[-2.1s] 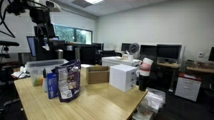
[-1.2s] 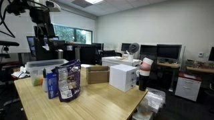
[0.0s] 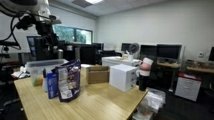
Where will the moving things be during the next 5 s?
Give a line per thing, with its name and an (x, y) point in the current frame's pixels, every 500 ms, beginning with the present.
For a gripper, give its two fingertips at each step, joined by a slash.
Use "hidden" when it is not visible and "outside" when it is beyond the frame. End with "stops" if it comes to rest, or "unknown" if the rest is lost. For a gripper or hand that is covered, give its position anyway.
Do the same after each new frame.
gripper: (56, 54)/(48, 56) (62, 56)/(54, 57) (70, 56)/(62, 58) (76, 59)/(68, 60) (81, 59)/(74, 60) (82, 59)/(75, 60) (83, 59)/(76, 60) (85, 63)/(78, 65) (90, 66)/(81, 67) (93, 66)/(85, 67) (94, 68)/(86, 69)

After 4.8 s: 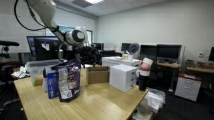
brown cardboard box: (98, 75) (98, 75) (99, 75) (94, 78) (93, 79) (93, 79) (93, 79) (93, 79) (92, 79) stops
gripper: (94, 67)/(85, 68) (94, 69)/(87, 70) (90, 71)/(88, 71) (81, 72)/(80, 72) (85, 68)/(84, 68) (89, 66)/(85, 66) (93, 66)/(86, 68) (93, 70)/(90, 74) (90, 75)/(88, 78) (89, 76)/(87, 77) (92, 75)/(88, 75)

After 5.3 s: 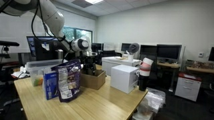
brown cardboard box: (91, 78) (91, 78) (90, 77) (89, 75) (89, 75) (90, 75) (92, 74) (96, 72) (99, 70) (101, 68) (101, 64)
gripper: (94, 75)/(88, 75) (94, 75)/(86, 75) (92, 75)/(83, 75) (88, 74)/(79, 75) (86, 75)/(77, 75) (85, 76)/(76, 77) (87, 76)/(80, 77) (92, 72)/(87, 75) (96, 68)/(93, 71) (97, 65)/(95, 69) (97, 64)/(96, 68)

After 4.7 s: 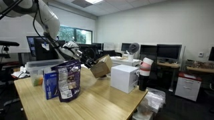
brown cardboard box: (101, 66) (102, 63) (100, 59) (97, 56) (96, 54) (96, 51) (96, 48) (96, 47) (101, 46) (105, 46) (104, 45)
gripper: (97, 65)/(95, 69) (98, 62)/(96, 66) (96, 59)/(93, 62) (94, 58)/(90, 60) (93, 57)/(90, 59) (93, 55)/(90, 55) (93, 54)/(90, 54) (94, 53)/(90, 52) (100, 52)/(96, 52) (104, 53)/(99, 53) (103, 52)/(99, 53)

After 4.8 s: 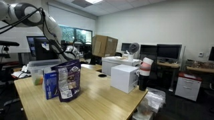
brown cardboard box: (105, 46) (104, 45) (102, 43) (101, 42) (100, 38) (99, 34) (97, 30) (93, 28) (87, 25) (82, 25) (78, 26)
gripper: (103, 52)/(99, 53) (103, 50)/(99, 51) (102, 48)/(99, 50) (101, 47)/(98, 48) (101, 42)/(98, 44) (100, 38)/(98, 41) (98, 35)/(95, 38) (92, 32)/(89, 35) (86, 30)/(83, 33) (81, 29)/(77, 32) (76, 29)/(72, 32)

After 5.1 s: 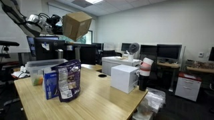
brown cardboard box: (77, 26) (74, 26) (72, 27) (72, 26) (71, 26) (68, 26) (61, 26) (59, 25) (57, 22) (55, 20) (52, 18)
gripper: (75, 30)/(71, 33) (73, 30)/(68, 34) (71, 30)/(67, 34) (70, 30)/(68, 35) (70, 30)/(68, 35) (68, 29)/(68, 34) (58, 31)/(59, 35) (56, 30)/(57, 34) (55, 27)/(57, 32) (53, 25)/(56, 31) (50, 24)/(54, 30)

